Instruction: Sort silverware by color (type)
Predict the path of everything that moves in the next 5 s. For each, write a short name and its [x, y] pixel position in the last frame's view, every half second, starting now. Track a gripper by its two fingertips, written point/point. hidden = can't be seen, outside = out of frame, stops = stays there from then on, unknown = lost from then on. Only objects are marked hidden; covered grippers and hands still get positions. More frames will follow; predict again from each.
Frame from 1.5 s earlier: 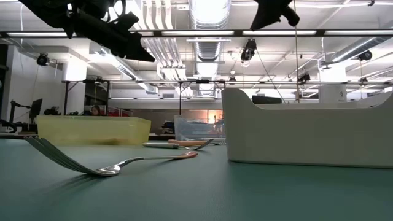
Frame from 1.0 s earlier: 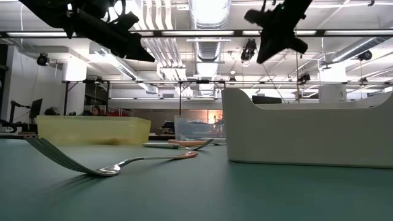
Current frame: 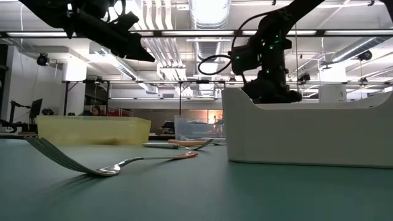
fork with orange handle: hidden hidden hidden hidden hidden [253, 83] [262, 62] [306, 50] [311, 71] [293, 77] [283, 87]
robot's right gripper: [277, 128]/[278, 128] [270, 140]/[277, 139] [273, 151]/[278, 150] [278, 146]/[279, 146] [274, 109]/[274, 109] [240, 81]/[241, 81] [242, 60]/[242, 60] [294, 45]/[293, 45] [297, 74]/[297, 74] [290, 78]/[289, 79] [280, 89]/[279, 89]

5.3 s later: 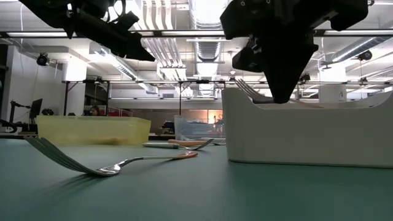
fork with grey handle: [177, 146] [177, 146] [177, 146] [177, 146] [177, 146] [177, 146] [177, 146] [177, 146] [177, 146] [174, 145] [169, 143]
robot's left gripper: [154, 60]/[154, 60] [154, 60]/[154, 60] [154, 60]/[154, 60] [154, 60]/[154, 60] [156, 62]/[156, 62] [160, 45]/[160, 45] [169, 66]/[169, 66] [167, 114]/[167, 115] [168, 143]/[165, 147] [165, 147]/[164, 149] [163, 141]/[163, 141]
robot's right gripper: [283, 101]/[282, 101] [282, 102]/[282, 102] [285, 102]/[280, 103] [263, 76]/[260, 77] [236, 52]/[236, 52] [233, 24]/[233, 24] [244, 11]/[244, 11] [243, 20]/[243, 20] stops

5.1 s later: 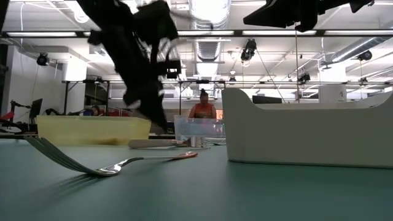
fork with grey handle: [168, 143] [170, 143] [170, 143] [170, 143] [167, 135] [170, 56] [168, 11] [178, 1] [187, 1] [187, 1] [192, 9]
robot's left gripper: [165, 130]/[165, 130] [170, 97]/[170, 97] [165, 120]/[166, 120] [168, 145]/[169, 148] [167, 148]/[167, 148] [175, 65]/[175, 65] outside outside outside outside outside
robot's right gripper: [243, 22]/[243, 22] [243, 24]/[243, 24] [243, 25]/[243, 25] [243, 25]/[243, 25] [244, 30]/[244, 30] [247, 32]/[247, 32] [243, 0]/[243, 1] outside outside outside outside

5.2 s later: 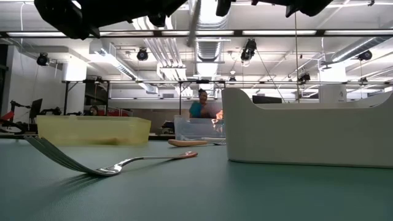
fork with grey handle: [195, 15] [214, 36] [204, 77] [201, 104] [201, 127] [200, 136] stops
robot's left gripper: outside [165, 3]/[170, 1] [143, 30]/[149, 31] [135, 31]/[142, 32] [136, 32]/[142, 33] [136, 32]/[142, 33] [137, 33]/[143, 35] [138, 37]/[144, 40] stops
robot's right gripper: outside [194, 15]/[194, 15] [185, 65]/[185, 65] [183, 89]/[183, 89] [188, 94]/[188, 94] [188, 87]/[188, 87] [200, 101]/[200, 101] [202, 123]/[202, 123] [204, 133]/[204, 133] [204, 134]/[202, 132] [206, 138]/[204, 136]

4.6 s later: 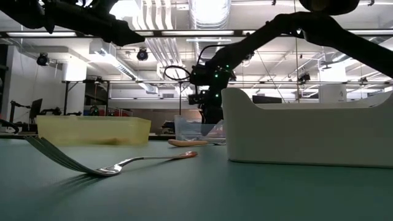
robot's left gripper: [138, 37]/[144, 40] [138, 37]/[144, 40] [138, 37]/[144, 40] [138, 37]/[144, 40] [138, 37]/[144, 40] [138, 37]/[144, 40] [141, 30]/[147, 29] [145, 26]/[148, 19] [138, 9]/outside [139, 5]/outside [140, 2]/outside
robot's right gripper: [205, 135]/[203, 133] [206, 139]/[204, 137] [204, 136]/[204, 136] [205, 131]/[205, 130] [208, 132]/[208, 131] [208, 127]/[209, 127] [209, 100]/[209, 101] [192, 69]/[190, 72] [159, 45]/[155, 49] [163, 79]/[157, 82] [147, 109]/[141, 108]

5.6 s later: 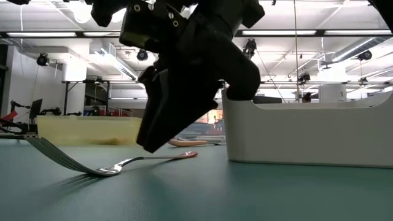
silver fork with orange-tipped handle: [111, 161] [111, 161] [111, 123] [112, 85] [122, 54] [175, 51] [228, 49] [271, 73] [293, 93] [304, 99] [306, 99]
robot's right gripper: [153, 147]/[145, 143] [153, 179]/[143, 173] [145, 182]/[144, 182] [120, 126]/[120, 126] [140, 55]/[140, 56] [196, 33]/[196, 33] [219, 23]/[219, 23] [262, 84]/[262, 84] [286, 101]/[286, 101] [287, 102]/[286, 103] [295, 101]/[295, 101]

